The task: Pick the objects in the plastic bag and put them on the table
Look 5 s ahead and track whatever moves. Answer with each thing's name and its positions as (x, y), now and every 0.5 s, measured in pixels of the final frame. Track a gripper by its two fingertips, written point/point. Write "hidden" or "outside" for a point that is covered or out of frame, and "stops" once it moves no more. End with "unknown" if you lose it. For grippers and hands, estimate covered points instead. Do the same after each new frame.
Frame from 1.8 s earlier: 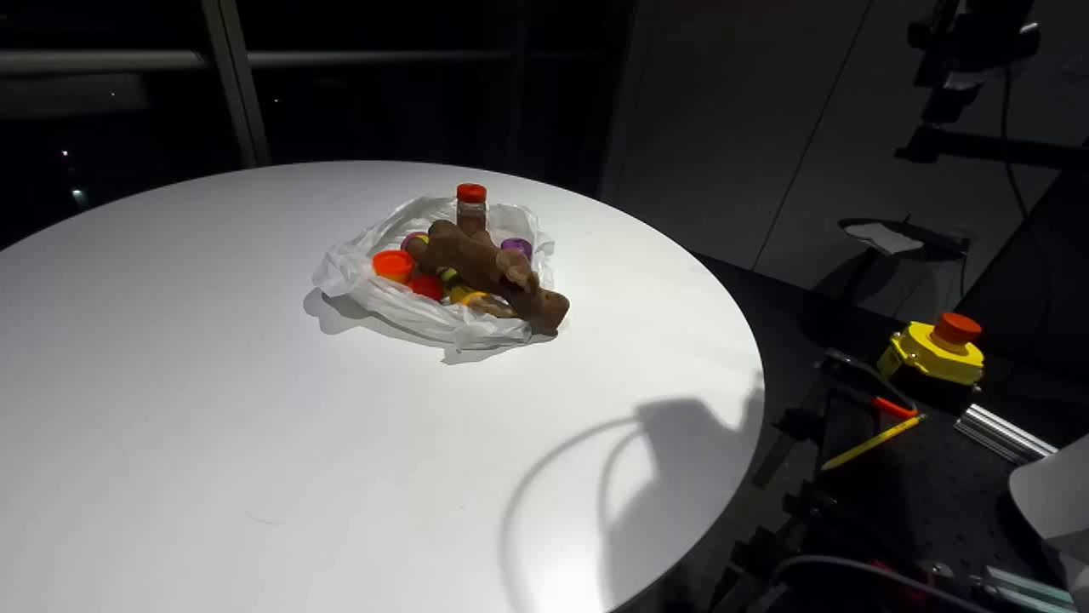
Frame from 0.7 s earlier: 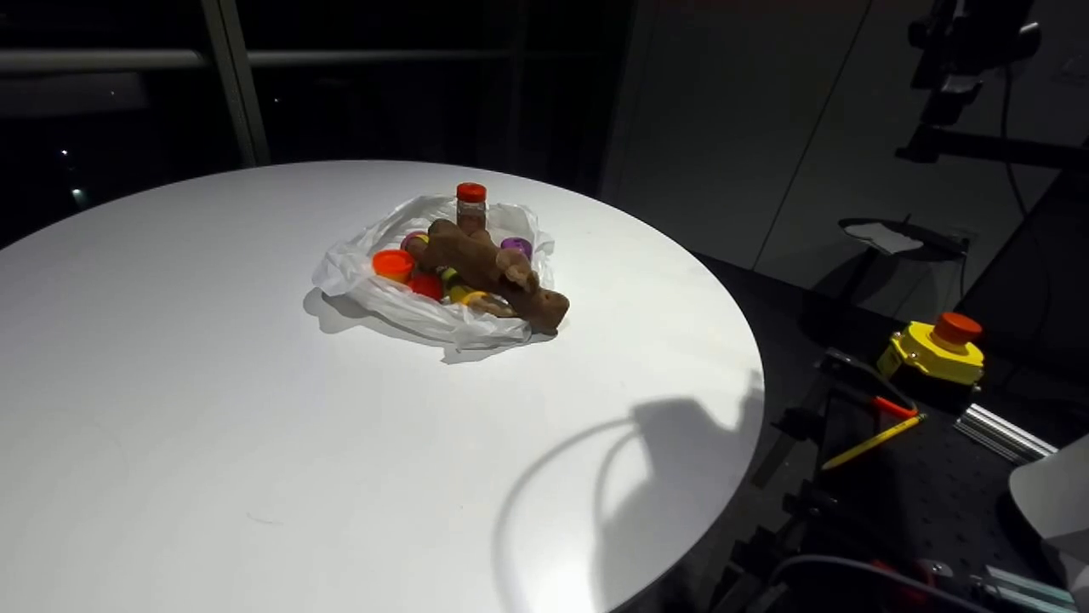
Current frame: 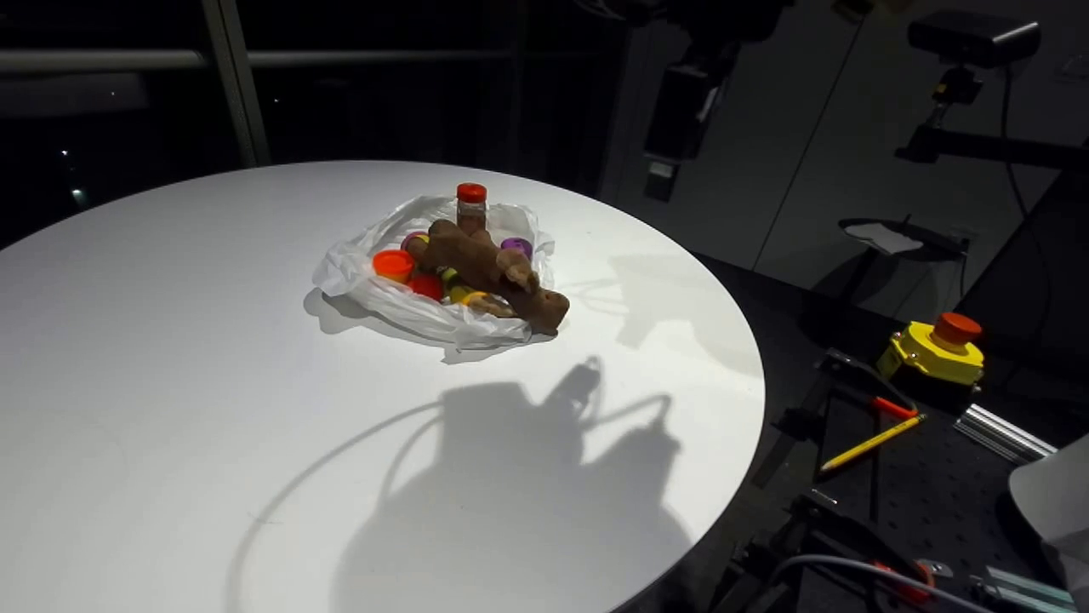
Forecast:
brown plush toy: (490, 274) (490, 274) (491, 275) (492, 272) (519, 241) (621, 180) (686, 224) (665, 263) (661, 277) stops
gripper: (688, 152)/(664, 193) (545, 205)/(498, 235) (491, 233)/(441, 264) (470, 242)/(445, 258) (477, 208)/(468, 213) (604, 145)/(596, 150) (665, 199)/(658, 205) (657, 201)/(631, 222) (627, 112)/(570, 137) (540, 177)/(481, 192) (531, 237)/(474, 250)

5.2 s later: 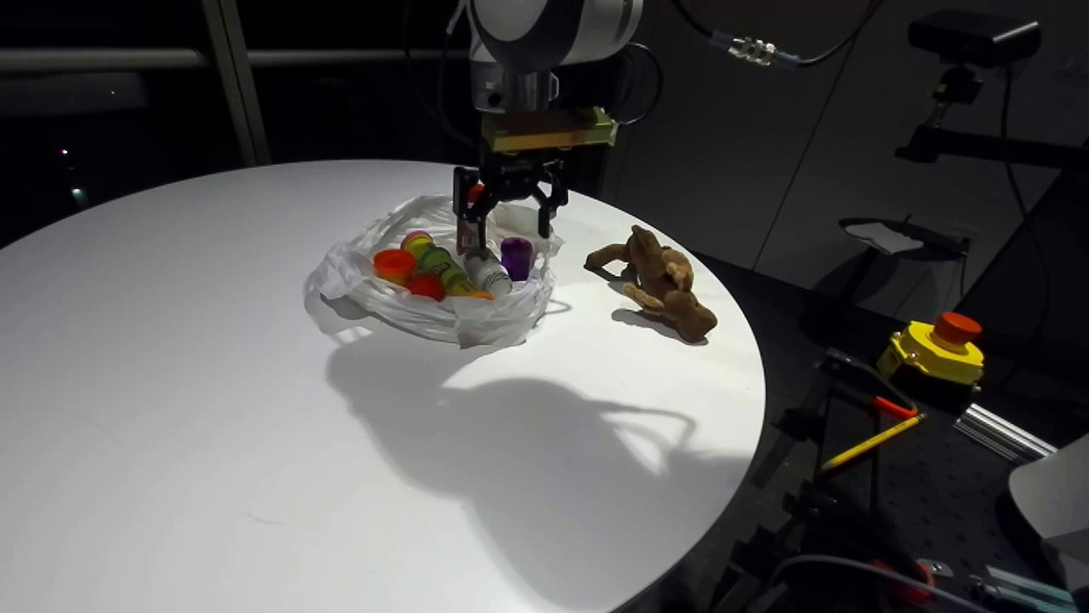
small purple jar: (516, 259) (516, 259) (516, 259) (516, 259) (520, 228) (567, 218) (609, 254) (604, 293) stops
gripper: (541, 236)/(484, 247) (548, 237)/(489, 238) (545, 245)/(488, 242) (532, 253)/(501, 251) (529, 231)/(497, 229) (588, 182)/(554, 183) (633, 246)/(603, 251) (615, 281)/(587, 288) (615, 254)/(570, 265) (551, 209)/(498, 225) (525, 251)/(477, 273)

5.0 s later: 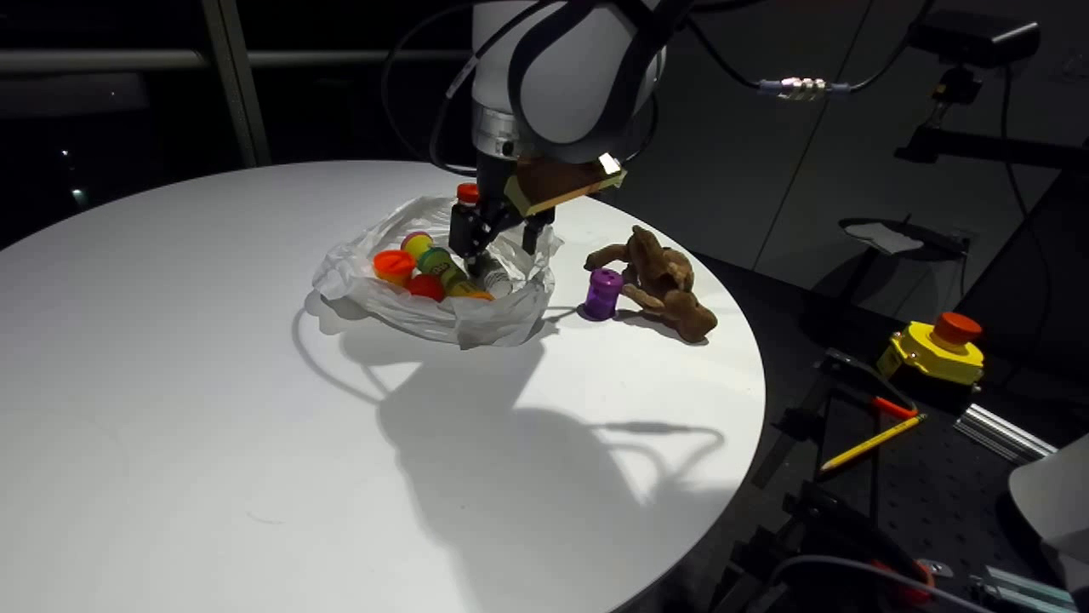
white pill bottle: (487, 272) (499, 265) (506, 236) (564, 212) (620, 319) (623, 347) stops
gripper: (525, 251)/(477, 273) (515, 263)/(486, 275) (515, 226)/(487, 235) (583, 205)/(554, 217) (635, 319)/(613, 342) (636, 333)/(615, 359) (628, 281)/(581, 319) (545, 246)/(490, 279) (500, 271)/(445, 300) (499, 277)/(452, 294) (493, 290)/(467, 297)

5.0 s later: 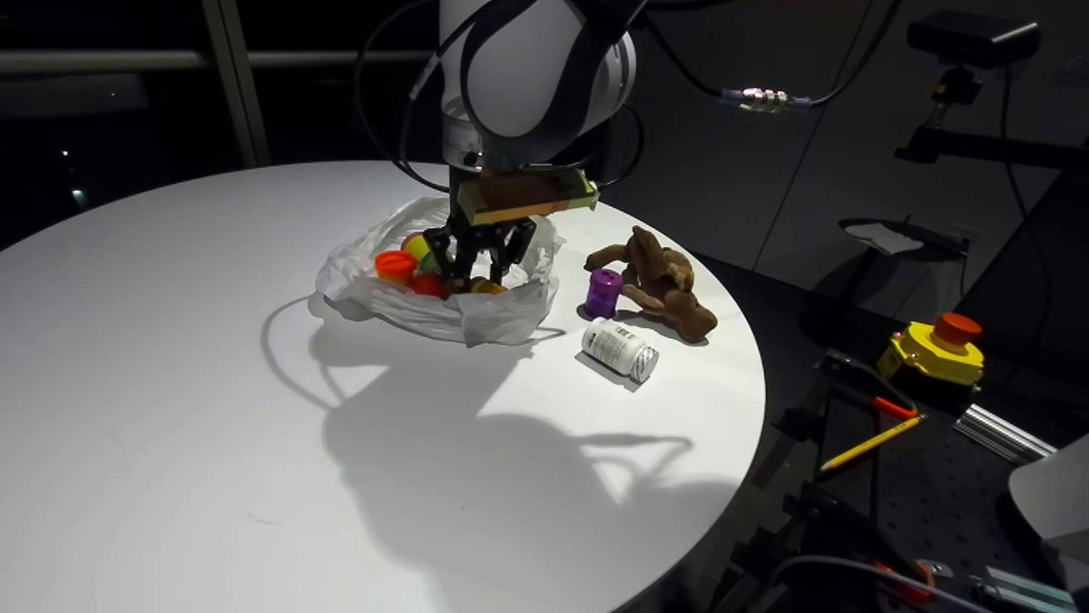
yellow tub with light orange lid: (483, 293) (494, 257) (507, 235) (535, 302) (563, 369) (570, 387) stops
gripper: (493, 290)/(467, 297) (477, 213)/(448, 217) (508, 232)/(478, 240) (559, 344)/(534, 360) (567, 361)/(537, 385) (525, 235)/(464, 262) (494, 217)/(437, 239) (482, 237)/(428, 259) (486, 252)/(435, 276) (469, 265)/(434, 279) (462, 267)/(437, 276)

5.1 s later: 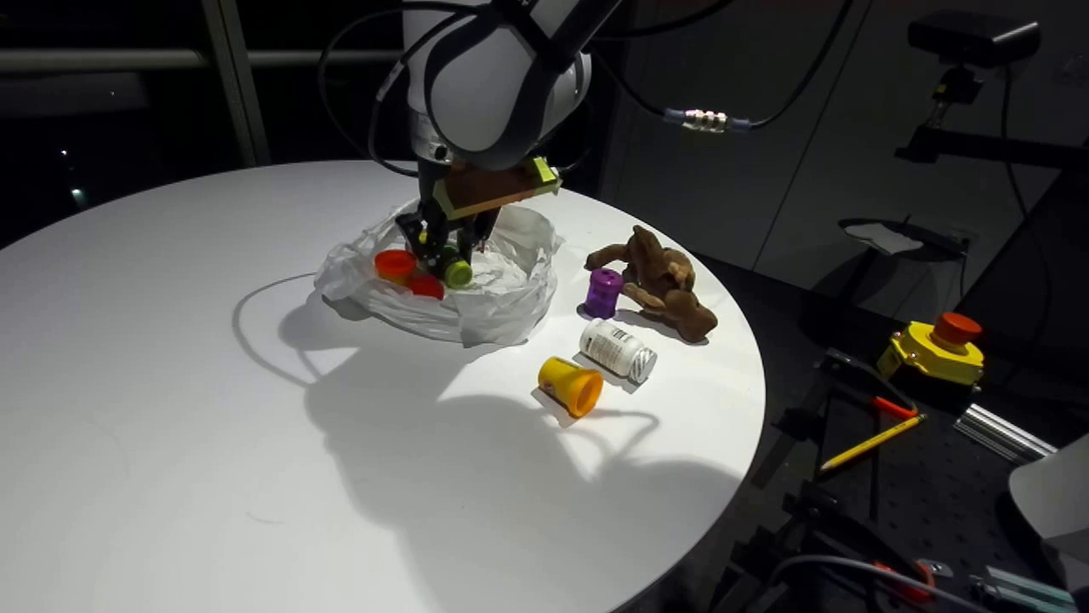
green tub with teal lid: (449, 264) (462, 222) (476, 311) (466, 395) stops
gripper: (463, 265)/(438, 274) (474, 220)/(446, 228) (491, 298)/(463, 318) (475, 398)/(445, 425) (478, 380)/(441, 412) (465, 251)/(395, 287) (476, 235)/(413, 260) (451, 248)/(388, 269) (434, 249)/(369, 267) (426, 259)/(364, 277) (421, 248)/(359, 263)

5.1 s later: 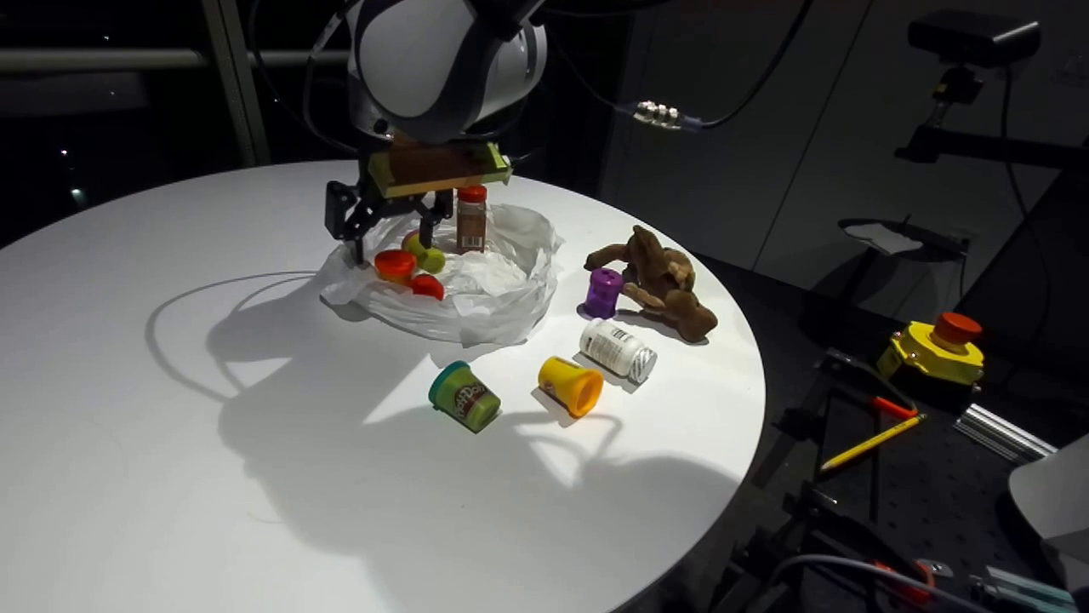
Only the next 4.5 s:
tub with red-orange lid: (393, 271) (395, 271) (396, 271) (397, 271) (404, 270) (423, 269) stops
small round red toy: (425, 289) (427, 289) (428, 289) (429, 289) (434, 290) (447, 294) (456, 295) stops
white plastic bag: (441, 272) (441, 272) (441, 272) (441, 272) (443, 272) (453, 272) (461, 272) stops
gripper: (422, 245)/(360, 260) (433, 235)/(373, 250) (434, 237)/(375, 253) (433, 242)/(374, 258) (434, 244)/(378, 261) (424, 261)/(401, 268) (446, 277)/(410, 290) (458, 271)/(401, 290) (459, 271)/(402, 289) (440, 200)/(374, 217)

